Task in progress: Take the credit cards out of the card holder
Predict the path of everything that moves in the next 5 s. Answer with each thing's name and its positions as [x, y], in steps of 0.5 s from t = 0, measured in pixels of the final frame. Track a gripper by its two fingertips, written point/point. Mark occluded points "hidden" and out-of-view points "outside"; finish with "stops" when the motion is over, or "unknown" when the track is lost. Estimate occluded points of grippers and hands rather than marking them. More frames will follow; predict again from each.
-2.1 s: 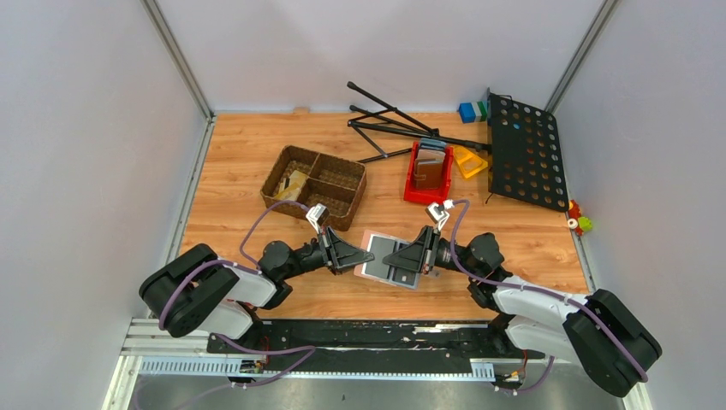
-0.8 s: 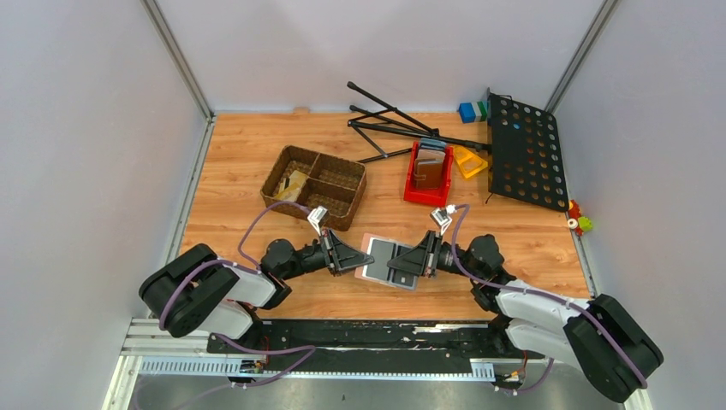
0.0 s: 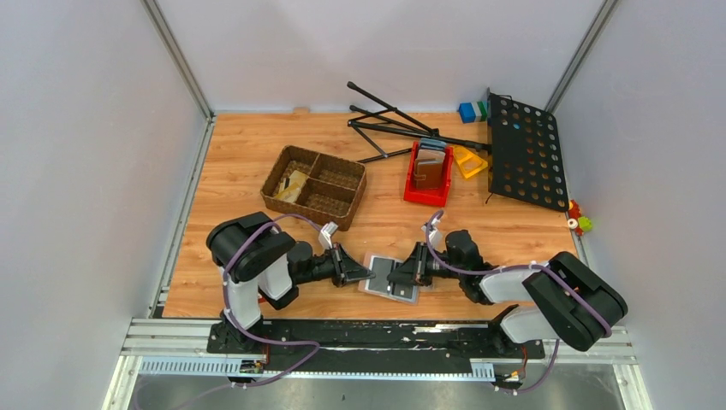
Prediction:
pink card holder with clear sleeves: [390, 279] [390, 274] [389, 269] [385, 259] [368, 252] [334, 243] [300, 246] [288, 241] [297, 241] [306, 241] [319, 241]
black credit card: [383, 275] [384, 271] [385, 266] [390, 259] [399, 253] [393, 222] [355, 185] [349, 166] [348, 168] stops
robot's left gripper: [374, 273]/[374, 273] [374, 271]/[374, 271] [376, 264]/[376, 264] [374, 258]/[374, 258] [366, 253]/[366, 253] [330, 245]/[330, 245] [291, 244]/[291, 244] [279, 240]/[279, 240] [281, 240]/[281, 240] [287, 241]/[287, 241] [311, 241]/[311, 241]
robot's right gripper: [388, 275]/[388, 275] [390, 273]/[390, 273] [391, 266]/[391, 266] [398, 259]/[398, 259] [409, 258]/[409, 259] [403, 224]/[404, 224] [361, 186]/[362, 185] [356, 161]/[357, 160] [356, 159]/[356, 158] [345, 167]/[353, 157] [364, 199]/[387, 181]

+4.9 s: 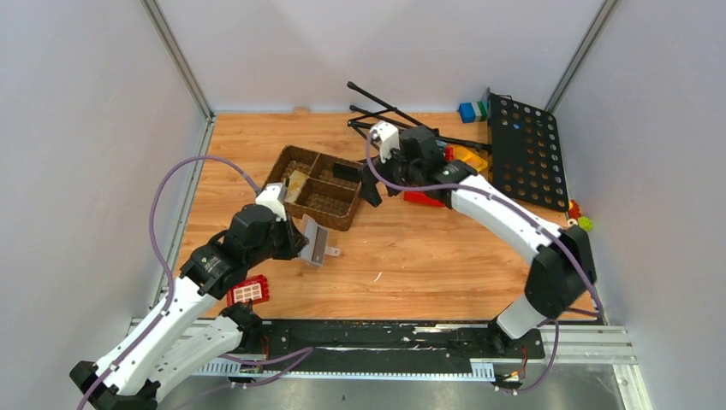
pink card holder with clear sleeves: [314, 241] [349, 242] [360, 224] [364, 216] [366, 213] [367, 211] [368, 209] [371, 213] [373, 221] [370, 229] [367, 228]
black credit card with chip: [320, 246] [359, 248] [375, 227] [382, 218] [384, 215] [385, 213] [385, 211] [387, 214] [386, 220] [382, 226] [380, 226]
robot's left gripper: [307, 240]/[307, 240] [340, 240]/[340, 240] [351, 222]/[351, 222] [356, 214]/[356, 214] [356, 211]/[356, 211] [354, 209]/[354, 209] [351, 208]/[351, 208] [352, 214]/[352, 214] [317, 227]/[328, 226] [366, 248]/[370, 249] [368, 239]/[371, 239]
robot's right gripper: [361, 194]/[385, 175] [376, 242]/[395, 230] [385, 236]/[402, 234] [381, 226]/[389, 228] [384, 223]/[391, 228] [385, 219]/[385, 227] [393, 222]/[391, 224] [391, 227]/[391, 227] [395, 232]/[396, 233] [388, 238]/[389, 238] [385, 237]/[386, 237]

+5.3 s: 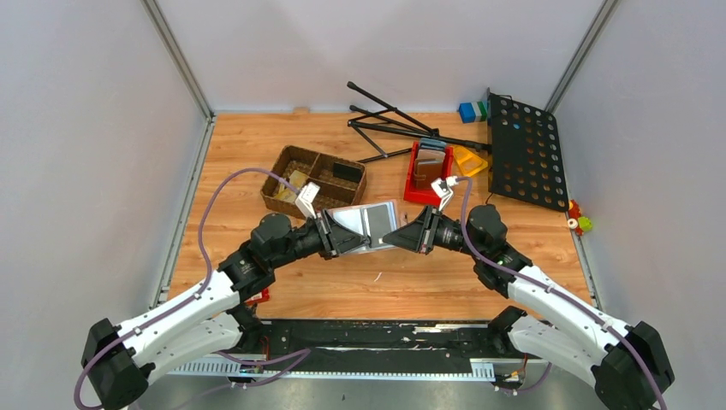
pink card holder with clear sleeves: [365, 228] [364, 227] [361, 227] [360, 236] [370, 262] [375, 272] [375, 272] [375, 272] [370, 272] [368, 272] [366, 268]
black credit card with chip: [379, 225] [377, 225] [373, 224] [371, 232] [379, 257] [384, 267] [384, 267] [383, 267] [376, 268] [374, 268] [372, 263]
robot's left gripper: [367, 239]/[369, 239] [367, 237]/[369, 236] [366, 239]/[367, 238] [365, 243]/[365, 243] [365, 261]/[365, 261] [365, 274]/[365, 274] [366, 273]/[366, 273] [366, 273]/[366, 273] [365, 273]/[365, 273] [366, 273]/[366, 273] [359, 268]/[359, 268]
robot's right gripper: [383, 238]/[384, 238] [382, 235]/[382, 235] [377, 236]/[378, 236] [375, 242]/[377, 242] [384, 267]/[387, 267] [387, 277]/[394, 276] [385, 275]/[394, 274] [386, 271]/[391, 270] [383, 271]/[386, 270] [378, 272]/[383, 271] [380, 265]/[381, 264]

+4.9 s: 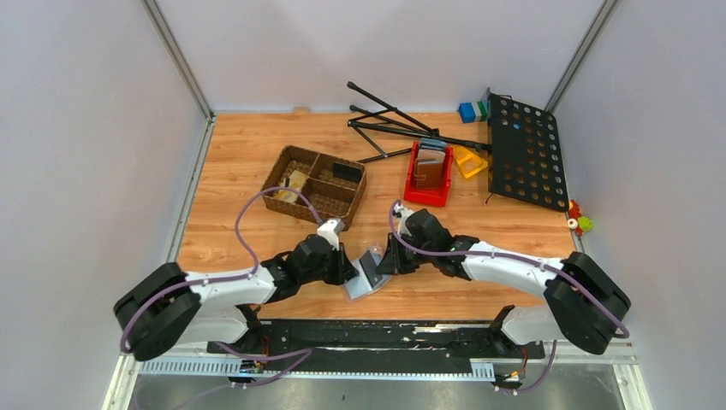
pink card holder with clear sleeves: [366, 273] [368, 250] [374, 239] [375, 240] [374, 244] [374, 246] [373, 246] [373, 247] [372, 247] [371, 247] [369, 241]
black credit card with chip: [372, 268] [376, 247] [384, 237] [385, 238] [383, 242] [382, 244] [382, 244] [382, 245] [381, 245] [380, 246] [379, 240]
robot's left gripper: [358, 272]/[358, 272] [342, 244]/[354, 248] [346, 229]/[362, 237] [377, 243]/[388, 250] [383, 243]/[389, 245] [376, 246]/[382, 247] [376, 248]/[380, 249] [374, 248]/[379, 248] [374, 250]/[378, 250] [372, 251]/[374, 251] [370, 246]/[370, 246]
robot's right gripper: [378, 269]/[380, 269] [384, 252]/[386, 251] [395, 245]/[397, 245] [396, 246]/[397, 246] [393, 251]/[394, 251] [392, 250]/[394, 250] [392, 251]/[393, 251] [393, 252]/[394, 252] [392, 252]/[393, 252] [390, 252]/[391, 252] [388, 249]/[388, 249]

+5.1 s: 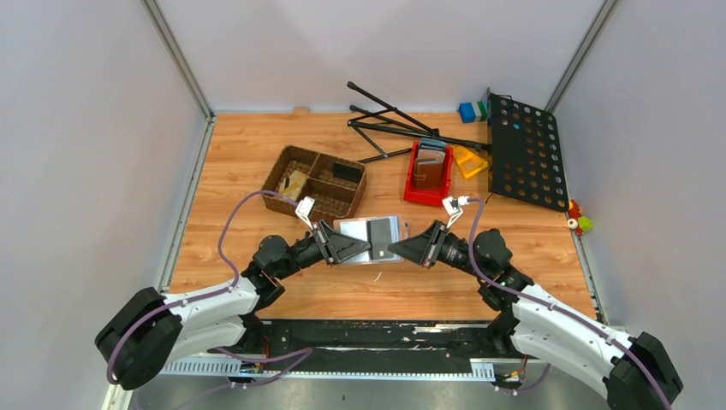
pink card holder with clear sleeves: [369, 240] [370, 237] [371, 236] [373, 241] [376, 247] [379, 253] [381, 253] [379, 254] [385, 253] [395, 255] [407, 249]
black credit card with chip: [379, 239] [381, 236] [381, 234] [383, 240] [385, 246] [387, 252] [384, 253] [382, 254] [376, 251] [363, 243] [335, 197]
robot's left gripper: [370, 245]/[371, 245] [372, 239]/[371, 238] [372, 243]/[371, 243] [373, 244]/[372, 244] [376, 249]/[376, 249] [379, 257]/[379, 257] [376, 255]/[376, 255] [377, 258]/[377, 258] [371, 255]/[371, 255] [360, 247]/[360, 247] [333, 197]/[333, 197]
robot's right gripper: [388, 248]/[388, 247] [389, 242]/[389, 242] [389, 244]/[390, 244] [387, 245]/[387, 245] [387, 251]/[388, 251] [385, 259]/[386, 259] [392, 253]/[392, 252] [388, 254]/[389, 254] [395, 252]/[395, 253] [404, 254]/[405, 254] [416, 249]/[418, 249]

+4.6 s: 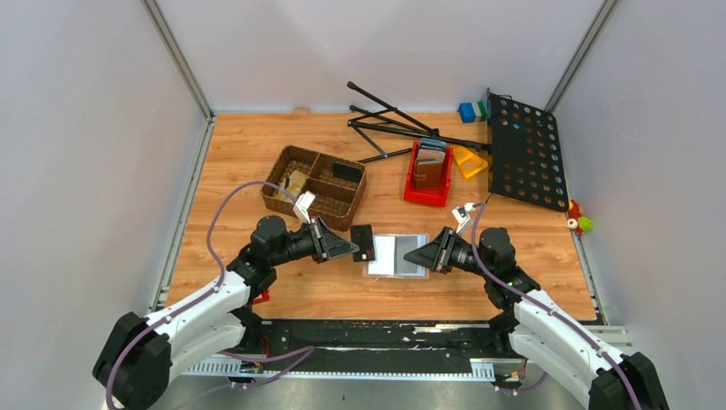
pink card holder with clear sleeves: [396, 255] [408, 248] [412, 247] [412, 247] [413, 247] [413, 246] [409, 247] [404, 248] stops
black credit card with chip: [362, 242] [332, 191] [337, 174] [343, 171] stops
robot's left gripper: [357, 246]/[357, 246] [332, 195]/[332, 195] [330, 171]/[330, 171] [339, 167]/[339, 167] [337, 178]/[348, 161] [306, 177]/[326, 168] [326, 231]/[349, 234] [353, 253]/[366, 258] [369, 260]/[379, 266] stops
robot's right gripper: [405, 255]/[407, 256] [416, 249]/[419, 249] [419, 248]/[422, 247] [419, 248]/[422, 248] [421, 249]/[424, 249] [423, 248]/[425, 248] [417, 248]/[420, 247] [410, 250]/[412, 251] stops

